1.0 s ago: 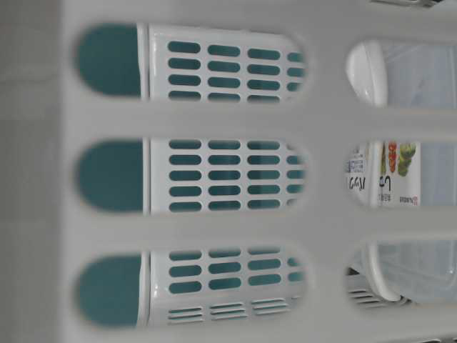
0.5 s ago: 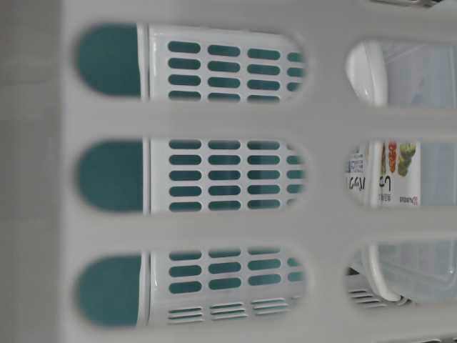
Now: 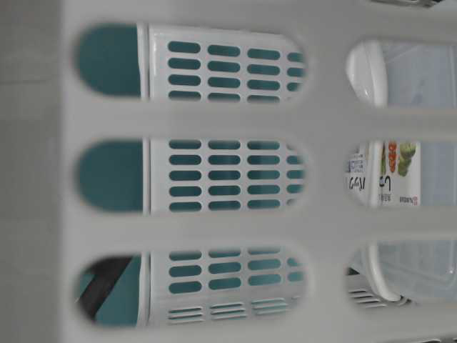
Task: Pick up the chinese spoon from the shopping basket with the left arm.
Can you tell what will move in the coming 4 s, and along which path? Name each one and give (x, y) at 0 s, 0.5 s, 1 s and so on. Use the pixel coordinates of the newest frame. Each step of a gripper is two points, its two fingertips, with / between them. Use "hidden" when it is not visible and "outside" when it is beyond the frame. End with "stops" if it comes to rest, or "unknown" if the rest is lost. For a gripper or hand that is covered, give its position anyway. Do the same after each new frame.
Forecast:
white chinese spoon: (371, 154) (371, 154) (371, 154) (373, 154) (373, 153) (361, 150) (267, 152) (153, 155) (61, 157)
black and white robot gripper: (143, 236)/(132, 229) (201, 177)/(208, 194) (370, 148)/(378, 169) (419, 146)/(425, 163) (423, 145)/(428, 158) (389, 142)/(394, 149) outside outside outside

